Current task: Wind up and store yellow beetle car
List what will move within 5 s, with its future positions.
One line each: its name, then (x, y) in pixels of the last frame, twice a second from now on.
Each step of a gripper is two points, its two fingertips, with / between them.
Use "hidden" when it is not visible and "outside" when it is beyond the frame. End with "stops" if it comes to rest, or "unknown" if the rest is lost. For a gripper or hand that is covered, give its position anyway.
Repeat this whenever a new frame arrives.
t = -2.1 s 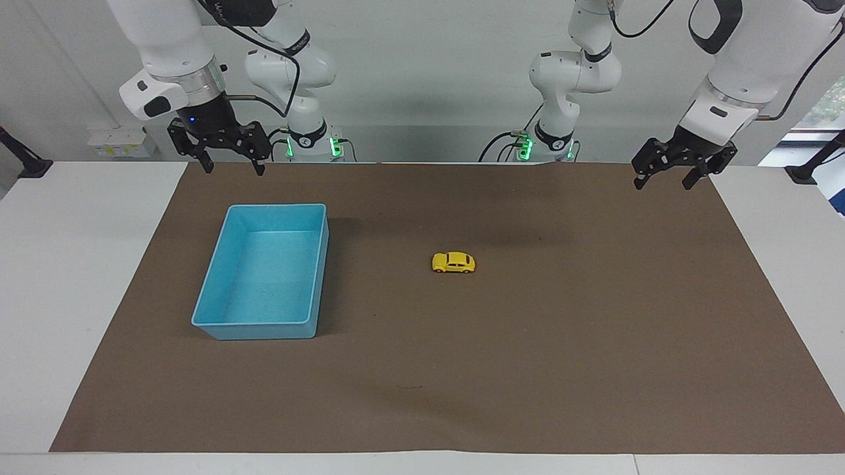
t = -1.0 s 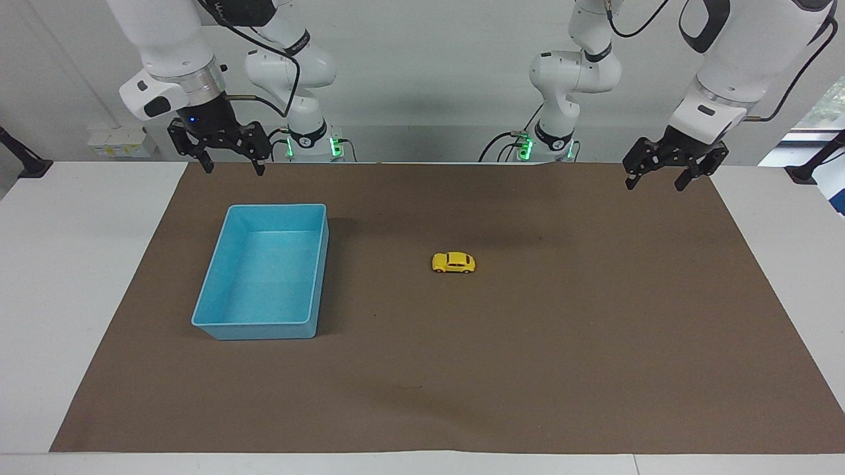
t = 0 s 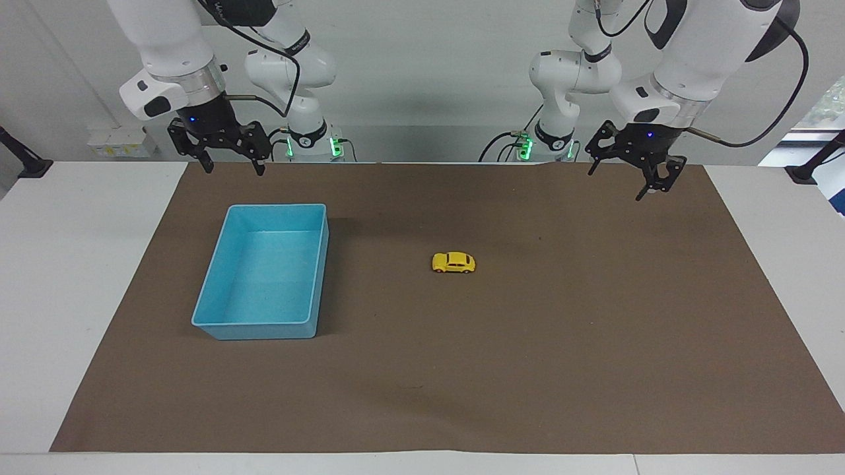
yellow beetle toy car: (453, 263) (453, 263) (453, 263) (453, 263) (453, 263) (453, 263) (456, 263) (464, 264) (473, 265) (489, 267) (506, 270)
robot's left gripper: (591, 172)/(630, 199) (551, 179)/(577, 211) (507, 204)/(522, 237) (474, 233)/(482, 264) (456, 238)/(461, 268) (455, 248)/(457, 267) (456, 252)/(458, 266) (470, 254)/(473, 267) (481, 255)/(484, 269) (500, 258)/(502, 272) (514, 260)/(517, 274)

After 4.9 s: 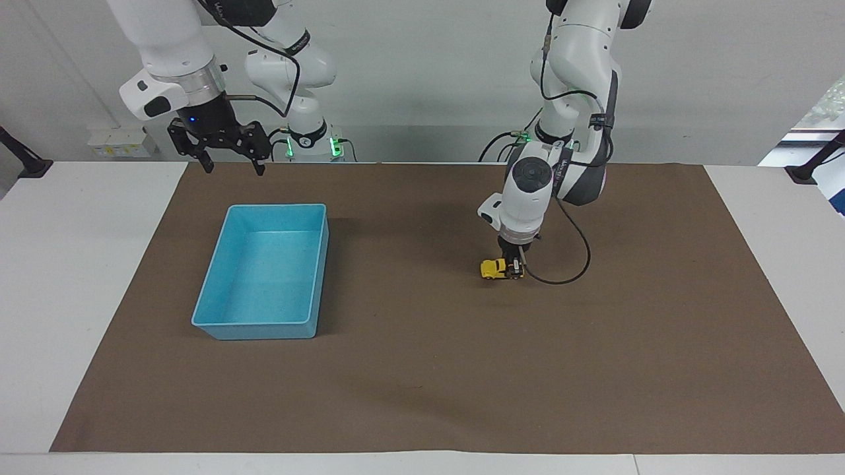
yellow beetle toy car: (502, 269) (520, 272) (524, 273) (496, 273) (443, 272) (382, 270) (345, 269) stops
robot's left gripper: (510, 259)/(513, 273) (526, 262)/(529, 276) (544, 265)/(548, 279) (551, 260)/(559, 286) (564, 244)/(591, 272) (594, 241)/(637, 252) (639, 211)/(686, 216) (653, 193)/(701, 193) (657, 182)/(703, 183) stops
robot's right gripper: (211, 169)/(259, 171) (211, 169)/(259, 171) (211, 169)/(259, 171) (211, 169)/(259, 171) (211, 169)/(259, 171) (211, 169)/(259, 171) (211, 169)/(259, 171) (211, 168)/(259, 171) (218, 164)/(265, 166) (222, 166)/(271, 156) (248, 175)/(287, 150)

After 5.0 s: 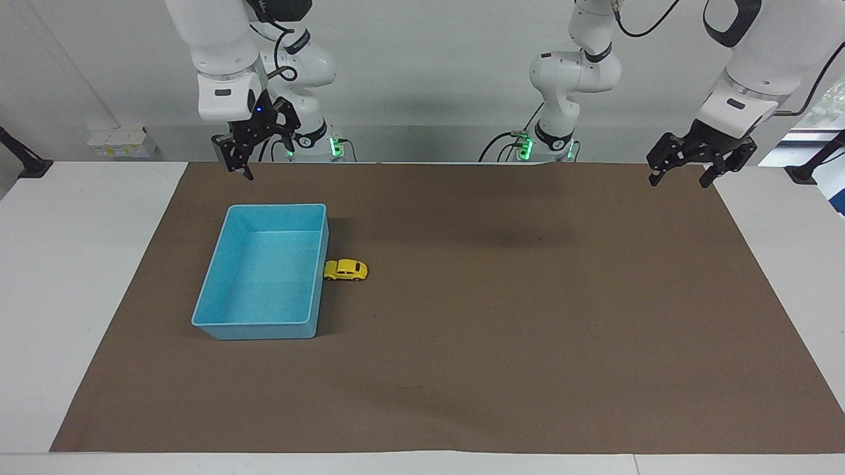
yellow beetle toy car: (345, 269) (345, 269) (345, 269) (345, 269) (346, 267) (352, 262) (323, 252) (256, 258) (261, 262) (267, 263) (285, 267)
robot's right gripper: (249, 175)/(287, 150) (320, 220)/(337, 188) (344, 263)/(352, 232) (347, 284)/(351, 254) (347, 279)/(348, 264) (354, 270)/(355, 255) (325, 259)/(327, 243) (254, 267)/(259, 250) (264, 271)/(268, 256) (282, 275)/(285, 260) (285, 274)/(288, 260)

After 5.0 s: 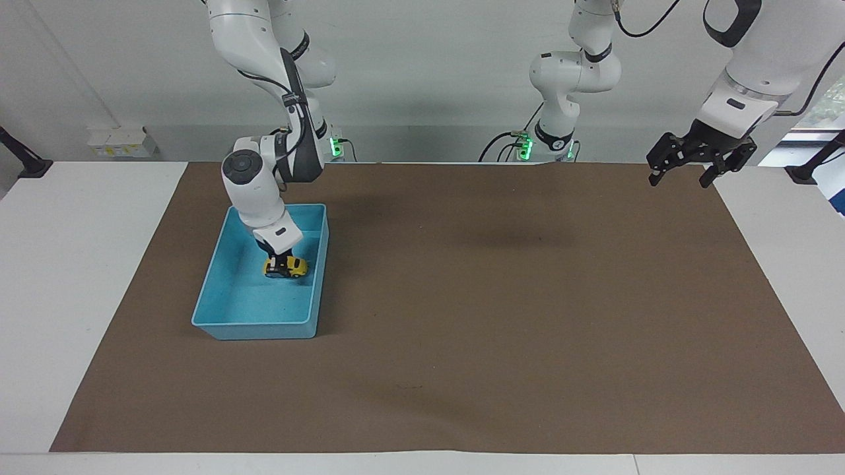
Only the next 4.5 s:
robot's right gripper: (285, 274)/(288, 260) (279, 281)/(286, 251) (261, 273)/(279, 240) (234, 245)/(270, 219) (226, 208)/(273, 193) (214, 186)/(263, 185) (214, 177)/(261, 183) (207, 176)/(253, 182) stops

